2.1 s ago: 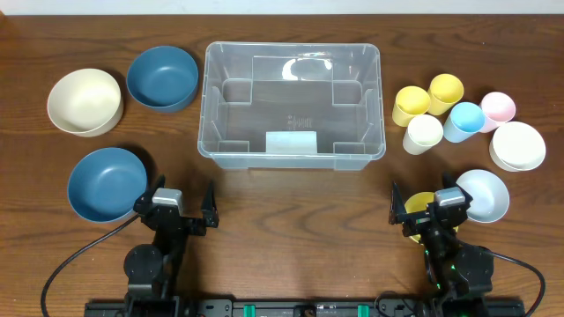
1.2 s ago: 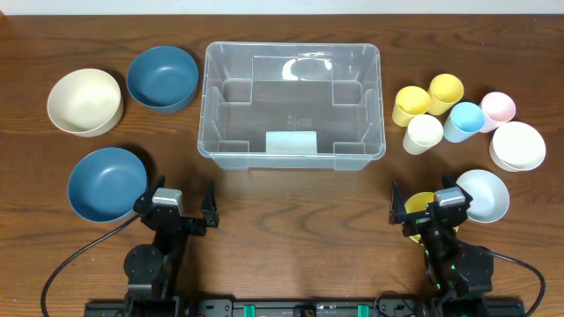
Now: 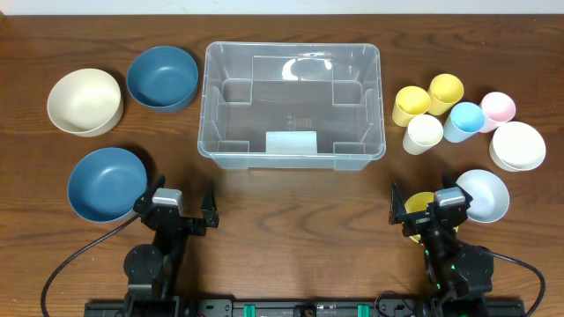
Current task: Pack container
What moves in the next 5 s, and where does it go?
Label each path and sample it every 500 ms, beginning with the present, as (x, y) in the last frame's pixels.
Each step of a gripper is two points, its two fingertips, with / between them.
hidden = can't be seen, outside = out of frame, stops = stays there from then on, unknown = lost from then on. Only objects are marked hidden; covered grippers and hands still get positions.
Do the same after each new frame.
small yellow bowl: (430, 218) (430, 218) (430, 218) (430, 218) (430, 218) (430, 218) (430, 218) (427, 218) (423, 217) (418, 216) (396, 177)
robot's right gripper: (394, 181)/(441, 173) (394, 181)/(441, 173) (395, 181)/(442, 173) (426, 188)/(480, 184) (424, 190)/(480, 186) (428, 210)/(468, 237) (433, 213)/(457, 248) (438, 226)/(452, 256) (441, 239)/(442, 241) (433, 236)/(433, 236) (431, 208)/(431, 208)

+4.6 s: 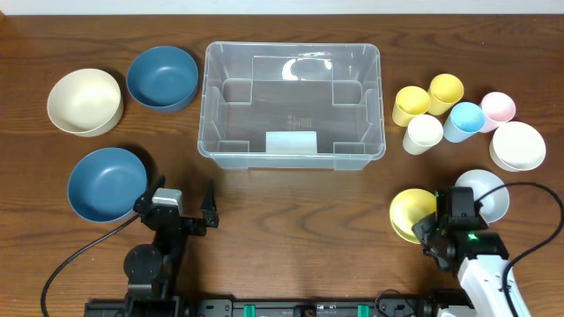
small yellow bowl: (417, 216) (390, 167) (364, 119) (341, 82) (330, 92) (329, 96) (333, 96) stops
robot's right gripper: (428, 235)/(428, 235) (435, 198)/(435, 198) (409, 120)/(409, 120) (361, 75)/(361, 75) (350, 87)/(350, 87) (345, 85)/(348, 84) (340, 86)/(358, 80) (319, 79)/(349, 72) (447, 94)/(489, 111) (491, 148)/(521, 172) (470, 191)/(494, 214)

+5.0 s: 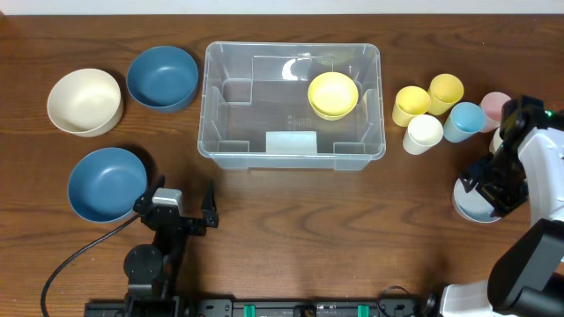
small grey bowl: (481, 196) (479, 193) (474, 191) (461, 193) (459, 185) (449, 159) (401, 109) (347, 85) (334, 91) (340, 92) (341, 92)
clear plastic container: (292, 105) (292, 105) (292, 105) (292, 105) (292, 105) (292, 105) (292, 105) (292, 105) (295, 106) (303, 106) (304, 107)
robot's right gripper: (471, 193)/(495, 215) (474, 211)/(490, 232) (479, 214)/(479, 214) (478, 215)/(478, 215) (485, 210)/(485, 210) (473, 180)/(473, 180) (426, 105)/(426, 105) (371, 85)/(371, 85) (357, 91)/(361, 91) (350, 79)/(372, 77) (391, 74)/(421, 81)

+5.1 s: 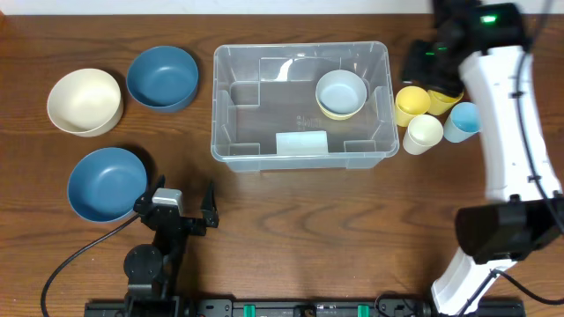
small white bowl: hidden (517, 146) (517, 146) (512, 151) (507, 156) (502, 161) (482, 170) (442, 146) (398, 114) (353, 82) (341, 84)
robot's right gripper: (411, 78)/(441, 88) (540, 123)/outside (543, 159)/(559, 181) (528, 161)/(539, 178) (521, 168)/(530, 179) (513, 184)/(513, 184) (495, 193)/(495, 193) (494, 155)/(494, 155) (398, 106)/(398, 106) (377, 82)/(377, 82) (363, 83)/(363, 83)

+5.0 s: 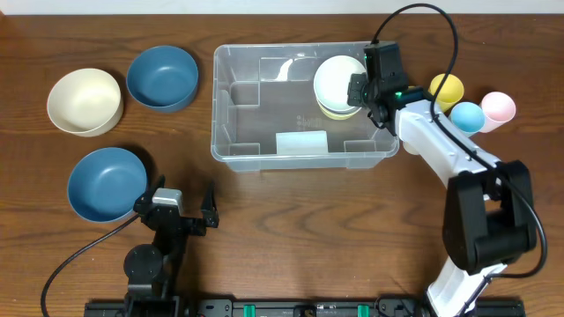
pink cup: (494, 112) (494, 112) (494, 112) (494, 112) (494, 112) (494, 112) (494, 112) (498, 119) (508, 113) (501, 70) (370, 81)
robot's right gripper: (363, 83)/(363, 83) (346, 81)/(372, 82) (330, 73)/(364, 71) (408, 71)/(448, 83) (522, 94)/(551, 121) (510, 108)/(532, 132) (499, 120)/(516, 139) (500, 132)/(506, 138) (521, 125)/(521, 125) (502, 76)/(502, 76) (365, 81)/(365, 81)

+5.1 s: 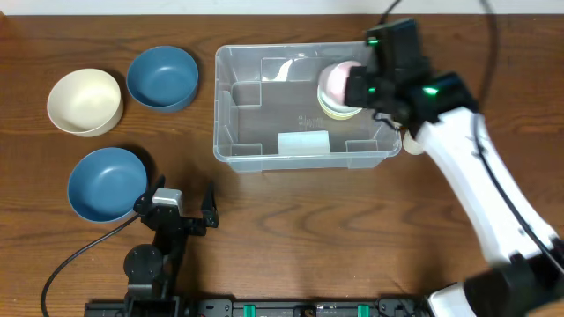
pink cup: (344, 84) (333, 111) (331, 130) stops
robot's right gripper: (354, 87)/(354, 87) (346, 116)/(346, 116) (342, 132)/(342, 132) (341, 136)/(348, 136) (336, 130)/(352, 130) (340, 98)/(361, 99) (419, 91)/(444, 99) (463, 125)/(483, 137) (459, 130)/(476, 142) (464, 136)/(468, 139) (468, 142)/(468, 142)

